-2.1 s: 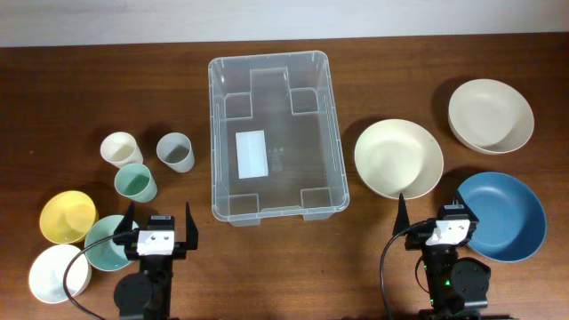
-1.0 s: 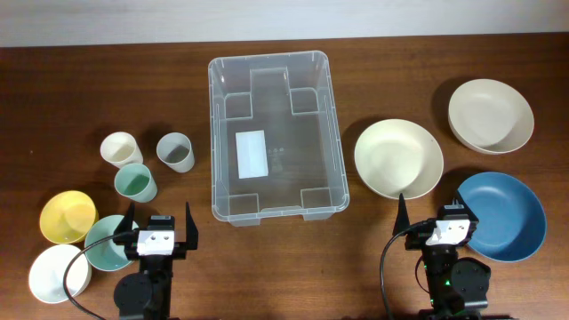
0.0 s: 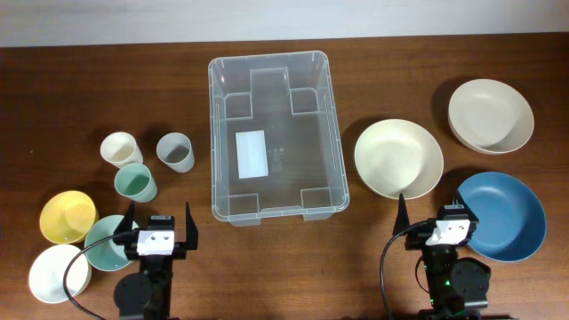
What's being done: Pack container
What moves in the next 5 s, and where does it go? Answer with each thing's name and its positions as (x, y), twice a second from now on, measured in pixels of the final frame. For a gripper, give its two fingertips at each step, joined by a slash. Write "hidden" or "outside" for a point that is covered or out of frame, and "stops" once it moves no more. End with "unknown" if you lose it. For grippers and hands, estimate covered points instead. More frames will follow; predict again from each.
robot's left gripper: (134, 203)/(186, 203) (134, 203)/(186, 203) (138, 212)/(186, 206) (125, 180)/(179, 177) (139, 162)/(188, 155) (136, 163)/(186, 156) (132, 163)/(182, 156) stops
robot's right gripper: (402, 195)/(452, 193) (402, 195)/(451, 193) (395, 197)/(439, 199) (391, 194)/(436, 197) (398, 145)/(445, 147) (429, 144)/(466, 152) (418, 148)/(450, 155) (417, 148)/(449, 154) (416, 151)/(449, 157) (406, 158)/(436, 162) (402, 162)/(431, 166)

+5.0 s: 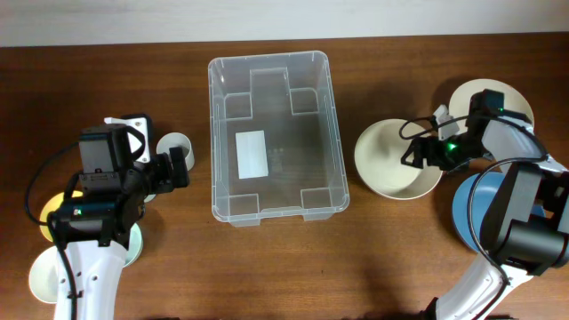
cream bowl: (398, 159) (391, 162) (385, 168) (397, 140) (357, 106) (288, 84) (268, 113) (273, 121) (280, 123) stops
robot's left gripper: (132, 164)/(182, 157) (132, 164)/(182, 157) (132, 164)/(182, 157) (132, 164)/(182, 157) (132, 164)/(182, 157) (102, 169)/(155, 156) (42, 171)/(98, 146) (45, 171)/(100, 146) (67, 160)/(121, 145) (94, 162)/(141, 153) (95, 163)/(142, 154)
robot's right gripper: (402, 162)/(431, 166) (409, 166)/(422, 168) (416, 167)/(416, 167) (431, 154)/(431, 154) (427, 101)/(427, 101) (323, 80)/(323, 80) (307, 107)/(307, 107) (306, 115)/(310, 114) (303, 117)/(313, 115) (346, 68)/(370, 66) (440, 86)/(481, 87)

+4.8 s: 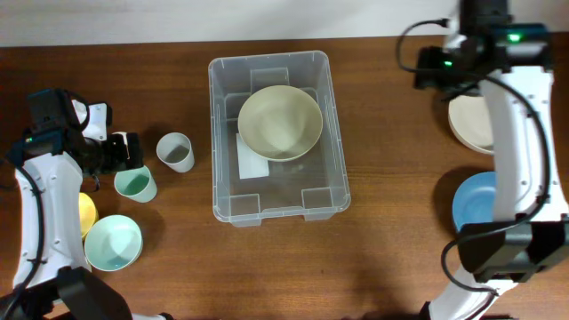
beige bowl: (491, 116) (491, 116) (491, 116) (492, 117) (494, 118) (497, 118) (501, 118) (496, 58) (385, 56) (273, 79) (264, 96)
robot's right gripper: (421, 78)/(456, 83) (439, 100)/(476, 96) (430, 119)/(463, 114) (446, 116)/(477, 113) (447, 123)/(477, 120) (454, 123)/(469, 121) (460, 122)/(460, 122) (459, 81)/(459, 81) (313, 78)/(314, 78) (261, 124)/(261, 124) (257, 139)/(257, 139)

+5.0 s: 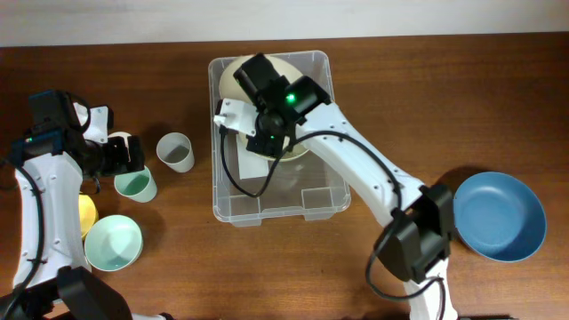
beige bowl: (264, 96) (281, 124) stops
blue bowl: (499, 217) (499, 217) (499, 217) (499, 217) (499, 217) (499, 217) (499, 217) (499, 217) (501, 217) (504, 218) (491, 208)
robot's right gripper: (257, 139)/(257, 139) (265, 145)/(268, 137) (272, 135)/(281, 117) (412, 92)/(464, 94) (480, 135)/(530, 156) (464, 172)/(515, 195) (442, 179)/(485, 199) (442, 187)/(483, 203) (451, 188)/(486, 201) (461, 195)/(474, 199) (468, 198)/(468, 198)

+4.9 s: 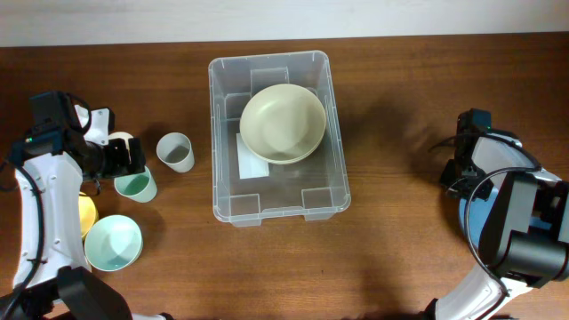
blue bowl: (506, 219) (432, 165) (357, 111) (291, 76) (280, 101) (281, 118) stops
robot's right gripper: (466, 197)/(468, 198) (469, 196)/(469, 196) (388, 81)/(388, 81) (269, 128)/(269, 128) (268, 139)/(268, 139) (265, 148)/(270, 129) (267, 106)/(267, 106) (310, 87)/(310, 87) (306, 96)/(306, 96) (309, 95)/(309, 95) (313, 93)/(313, 93)

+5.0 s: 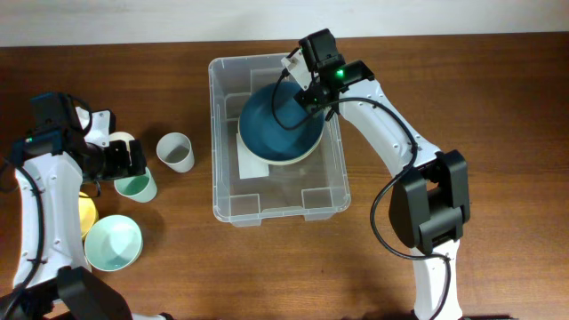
cream cup: (122, 150) (122, 150) (122, 150) (122, 150) (122, 150) (122, 150) (122, 150) (126, 144) (151, 112) (200, 111) (246, 144)
robot's left gripper: (99, 173)/(145, 163) (99, 173)/(145, 163) (99, 173)/(145, 163) (106, 174)/(151, 165) (112, 140)/(162, 134) (57, 159)/(102, 138) (85, 162)/(114, 147) (114, 154)/(116, 153) (95, 114)/(95, 114) (203, 113)/(204, 113) (220, 165)/(221, 165)
robot's right gripper: (313, 93)/(313, 93) (317, 101)/(317, 101) (310, 94)/(330, 76) (402, 80)/(451, 78) (430, 96)/(478, 106) (430, 97)/(477, 106) (429, 98)/(476, 108) (429, 98)/(476, 108) (430, 100)/(477, 109) (430, 101)/(477, 110) (435, 106)/(484, 116)

